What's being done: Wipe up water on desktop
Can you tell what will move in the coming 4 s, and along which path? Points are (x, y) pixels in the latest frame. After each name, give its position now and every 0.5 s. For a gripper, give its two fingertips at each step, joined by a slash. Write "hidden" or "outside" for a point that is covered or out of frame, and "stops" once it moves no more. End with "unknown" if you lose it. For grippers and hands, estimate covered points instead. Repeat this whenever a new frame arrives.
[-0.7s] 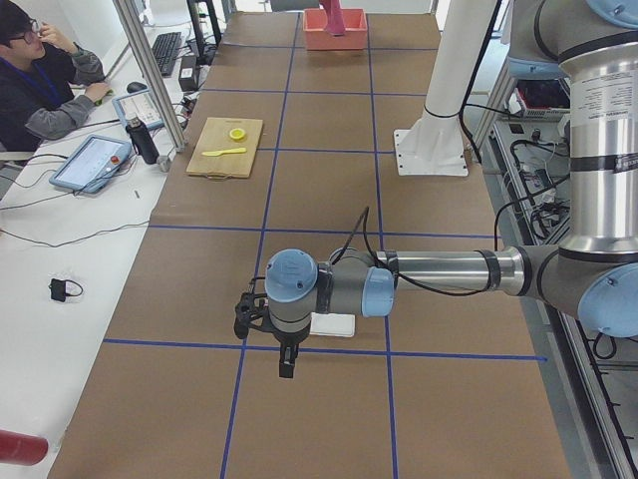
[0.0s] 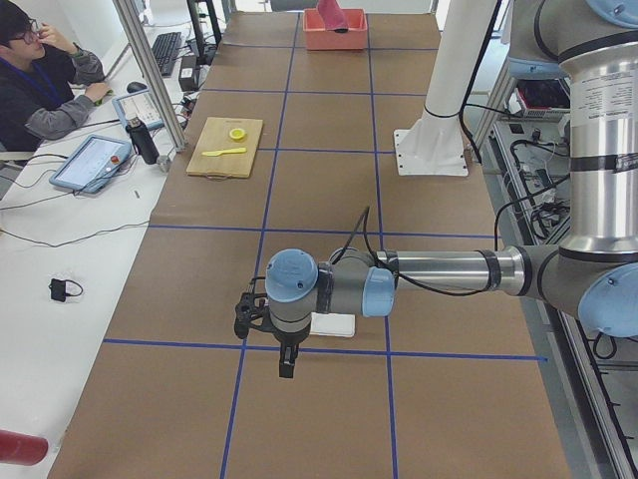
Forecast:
robot's left gripper: (288, 369)/(294, 331) (289, 370)/(295, 332) (291, 372)/(297, 334) (295, 376)/(299, 338) (297, 383)/(300, 344) stops
robot's right gripper: (327, 1)/(327, 0) (324, 6)/(323, 5) (322, 7)/(320, 1) (322, 7)/outside (321, 11)/(320, 2) stops

